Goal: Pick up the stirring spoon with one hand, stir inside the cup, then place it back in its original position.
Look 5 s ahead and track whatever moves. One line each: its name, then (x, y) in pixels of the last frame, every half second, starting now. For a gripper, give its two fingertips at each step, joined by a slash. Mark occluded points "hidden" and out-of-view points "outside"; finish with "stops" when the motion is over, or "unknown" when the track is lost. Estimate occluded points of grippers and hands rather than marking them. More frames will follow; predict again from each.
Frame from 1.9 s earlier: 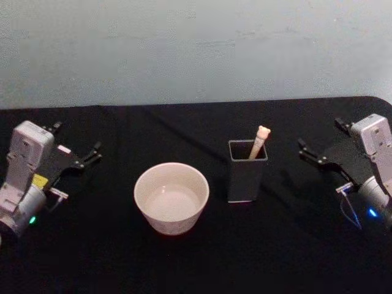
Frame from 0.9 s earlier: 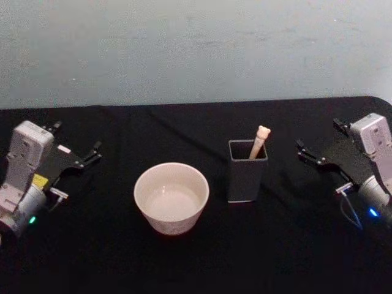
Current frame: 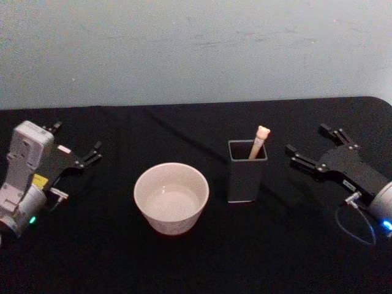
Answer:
metal spoon with cream bear handle: (251, 161) (251, 161) (251, 161) (251, 161) (251, 161) (251, 161) (253, 161) (254, 160) (254, 157) (257, 140) (261, 115)
robot's right gripper: (290, 149)/(322, 129) (264, 142)/(293, 125) (253, 140)/(280, 124) (249, 141)/(276, 125) (249, 141)/(276, 125) (252, 138)/(272, 126) (259, 135)/(266, 131) (260, 135)/(266, 131) (260, 133)/(266, 130) (266, 115)/(272, 112) (274, 86)/(281, 82)

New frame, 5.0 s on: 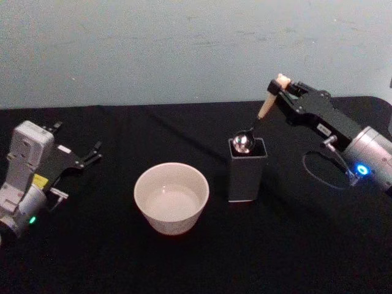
metal spoon with cream bear handle: (261, 115) (243, 100) (211, 118) (191, 151) (178, 173) (164, 182) (160, 167) (181, 166) (179, 186) (170, 180) (172, 169)
robot's right gripper: (274, 86)/(281, 82) (259, 64)/(266, 61) (222, 81)/(228, 77) (193, 123)/(199, 117) (178, 149)/(183, 142) (160, 158)/(165, 151) (153, 138)/(158, 132) (176, 134)/(181, 128) (179, 159)/(184, 153) (158, 160)/(163, 153) (168, 137)/(174, 131)

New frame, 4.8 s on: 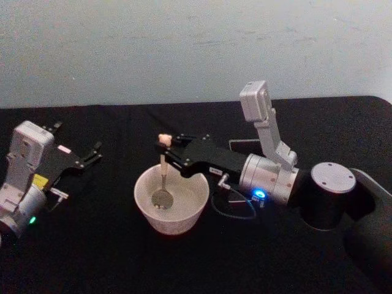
metal spoon with cream bear handle: (164, 173) (184, 164) (184, 183) (162, 183) (171, 164) (184, 170) (172, 186) (160, 175) (174, 159) (187, 146) (202, 131)
robot's right gripper: (160, 145)/(165, 139) (181, 136)/(187, 131) (181, 155)/(187, 149) (156, 156)/(161, 150) (165, 137)/(171, 131) (185, 143)/(191, 137) (168, 162)/(173, 155) (154, 148)/(160, 142) (171, 133)/(177, 127) (189, 120)/(195, 116) (208, 99)/(214, 96)

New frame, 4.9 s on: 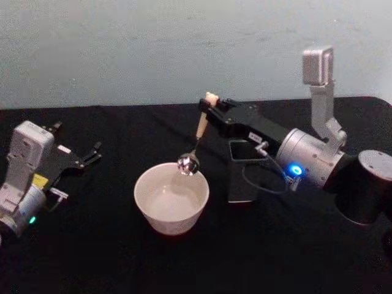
metal spoon with cream bear handle: (198, 136) (214, 113) (248, 105) (260, 115) (257, 138) (252, 151) (251, 157) (252, 158) stops
robot's right gripper: (204, 104)/(211, 101) (224, 79)/(231, 77) (261, 69)/(268, 66) (274, 79)/(281, 77) (265, 107)/(272, 105) (259, 123)/(266, 120) (256, 131)/(262, 128) (257, 131)/(264, 128) (256, 130)/(264, 127) (249, 133)/(270, 125) (245, 135)/(274, 123)

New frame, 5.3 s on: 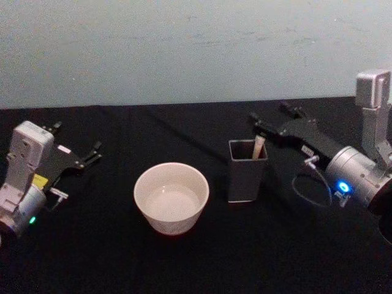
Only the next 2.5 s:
robot's right gripper: (252, 119)/(282, 108) (285, 98)/(324, 89) (286, 137)/(322, 129) stops

